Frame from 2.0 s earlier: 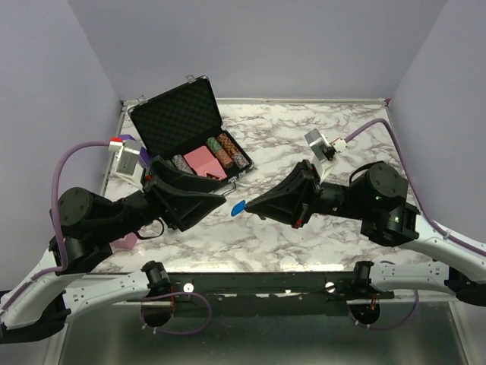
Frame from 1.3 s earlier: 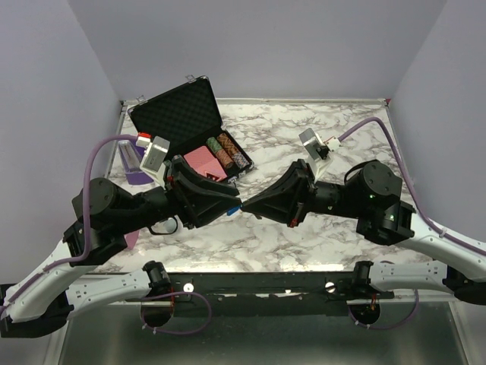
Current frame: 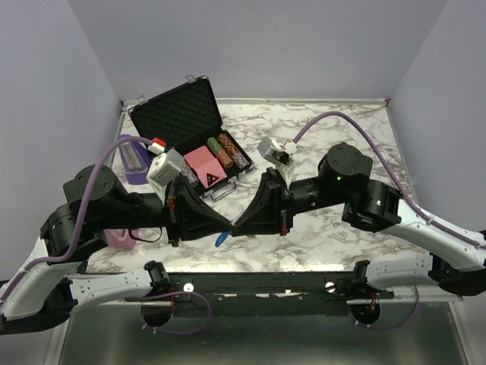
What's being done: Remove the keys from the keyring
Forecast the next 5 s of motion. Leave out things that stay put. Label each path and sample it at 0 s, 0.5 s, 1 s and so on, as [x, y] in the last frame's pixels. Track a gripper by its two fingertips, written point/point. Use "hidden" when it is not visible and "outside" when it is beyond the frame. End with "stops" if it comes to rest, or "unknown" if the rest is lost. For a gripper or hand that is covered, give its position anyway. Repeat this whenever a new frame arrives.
blue key tag with keyring: [222, 239] [229, 257] [235, 269] hidden hidden [219, 241] [220, 236] [232, 219] [235, 214] [234, 217] [236, 220]
small silver key: [241, 231] [245, 250] hidden hidden hidden [238, 245] [239, 241] [249, 221] stops
robot's left gripper: [233, 225]/[233, 225] [235, 248]/[235, 248] [238, 262]/[238, 262] [240, 255]/[239, 262] [235, 230]/[237, 247] [217, 212]/[221, 225] [222, 211]/[225, 220] [221, 210]/[225, 221] [234, 204]/[238, 211] [241, 201]/[244, 206] [243, 206]/[243, 206]
robot's right gripper: [231, 232]/[231, 232] [233, 250]/[233, 250] [236, 263]/[236, 263] [236, 262]/[236, 262] [229, 248]/[229, 248] [231, 247]/[231, 247] [229, 242]/[229, 242] [240, 215]/[240, 215] [242, 212]/[242, 212] [241, 213]/[241, 213] [241, 216]/[241, 216]

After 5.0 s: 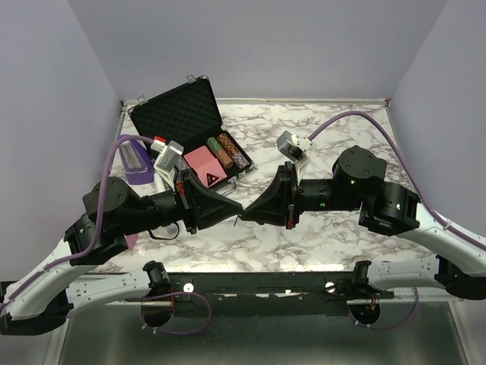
blue key tag with keyring: [236, 219] [234, 237] [238, 256] [243, 267] [243, 265] [237, 250] [238, 249] [238, 247] [238, 245] stops
small silver key: [251, 219] [250, 233] [253, 250] hidden hidden [251, 244] [252, 243] [253, 242] stops
robot's left gripper: [243, 205]/[243, 205] [242, 223]/[242, 223] [244, 246]/[244, 246] [247, 257]/[247, 257] [254, 239]/[253, 254] [244, 227]/[245, 235] [244, 221]/[245, 228] [239, 217]/[242, 226] [243, 221]/[244, 227] [242, 221]/[244, 229] [242, 226]/[243, 231]
robot's right gripper: [241, 215]/[241, 215] [238, 232]/[238, 232] [241, 251]/[241, 251] [245, 262]/[245, 262] [246, 259]/[246, 259] [241, 246]/[241, 246] [244, 243]/[244, 243] [243, 243]/[243, 243] [242, 240]/[242, 240] stops

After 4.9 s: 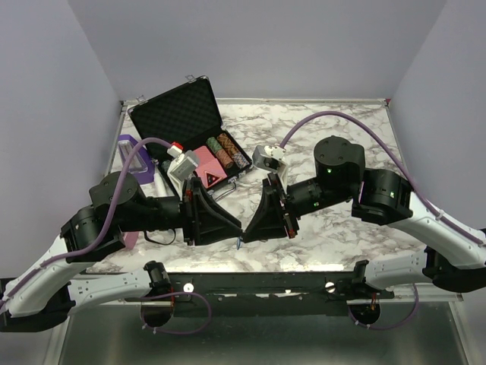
blue key tag with keyring: [238, 243] [238, 243] [239, 244] [240, 238] [239, 235] [237, 234] [235, 232] [236, 232] [234, 226] [234, 221] [234, 221]
small silver key: [254, 239] [254, 239] [254, 241] [254, 233] [253, 230] [251, 229] [250, 228] [250, 228] [248, 223] [248, 219] [249, 218]
robot's left gripper: [242, 225]/[243, 231] [244, 229]/[245, 231] [245, 233]/[245, 233] [244, 225]/[244, 225] [243, 223]/[243, 223] [242, 223]/[242, 223] [240, 220]/[240, 220] [237, 214]/[240, 224] [217, 208]/[219, 220] [227, 210]/[230, 219] [234, 209]/[236, 214]
robot's right gripper: [243, 238]/[243, 238] [243, 238]/[243, 238] [243, 239]/[243, 239] [244, 238]/[243, 230] [250, 228]/[249, 218] [246, 227]/[245, 217] [243, 225]/[243, 223] [243, 226]/[243, 226] [241, 221]/[241, 221] [242, 216]/[242, 216] [243, 215]/[243, 215]

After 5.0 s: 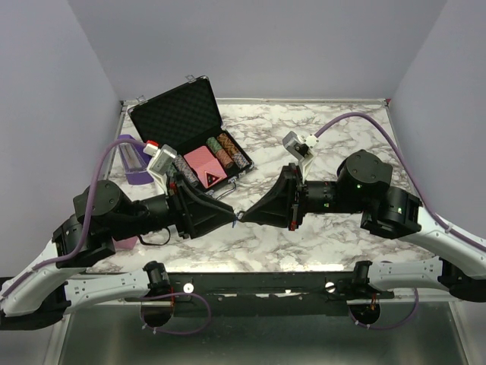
blue key tag with keyring: [234, 221] [234, 221] [235, 222] [238, 225] [243, 230] [245, 234] [245, 235] [246, 234] [240, 231] [231, 224] [226, 227]
small silver key: [249, 218] [249, 218] [250, 219] [254, 222] [258, 224] [259, 223] [261, 221] [267, 213] [286, 202] [306, 193] [307, 187]
robot's left gripper: [234, 209]/[236, 214] [237, 209]/[237, 211] [238, 209]/[238, 209] [242, 214]/[242, 214] [244, 218]/[244, 218] [245, 224]/[245, 224] [244, 225]/[244, 225] [245, 225]/[245, 225] [244, 219]/[244, 219] [229, 213]/[229, 213] [224, 219]/[224, 219]
robot's right gripper: [243, 215]/[243, 215] [243, 215]/[243, 215] [244, 216]/[244, 216] [247, 218]/[247, 218] [251, 219]/[251, 219] [253, 220]/[253, 220] [254, 220]/[254, 220] [255, 215]/[255, 215] [286, 182]/[286, 182] [325, 176]/[325, 176] [307, 183]/[307, 183]

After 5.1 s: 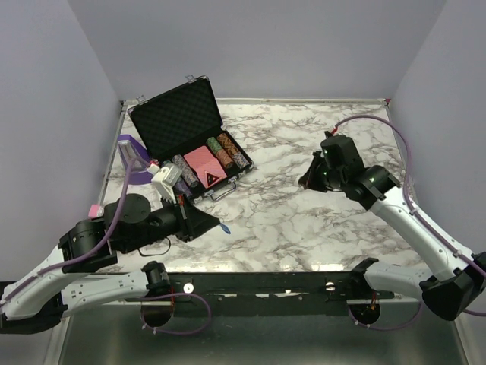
blue key tag with keyring: [225, 228] [217, 230] [219, 230] [223, 230] [236, 222] [253, 207] [265, 206] [262, 217] stops
small silver key: [305, 186] [295, 182] [280, 210] [274, 224] stops
robot's left gripper: [220, 220]/[220, 220] [215, 223]/[215, 223] [215, 224]/[215, 224] [219, 224]/[219, 224] [239, 215]/[239, 215] [254, 202]/[254, 202] [263, 195]/[269, 195] [258, 194]/[275, 194] [244, 197]/[264, 200] [207, 188]/[231, 195] [175, 198]/[201, 204]
robot's right gripper: [301, 181]/[301, 181] [292, 177]/[292, 177] [283, 171]/[299, 172] [280, 172]/[305, 174] [289, 184]/[312, 187] [295, 188]/[318, 193] [296, 188]/[319, 193] [296, 190]/[319, 195] [296, 190]/[319, 195] [294, 185]/[317, 187] [308, 173]/[333, 178]

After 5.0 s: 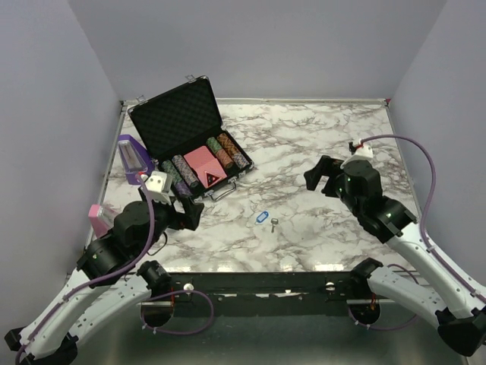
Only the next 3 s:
robot's left gripper: [176, 197]/[202, 204] [164, 202]/[190, 207] stops
robot's right gripper: [307, 172]/[332, 177] [314, 176]/[341, 178] [329, 171]/[354, 175] [334, 167]/[358, 172] stops

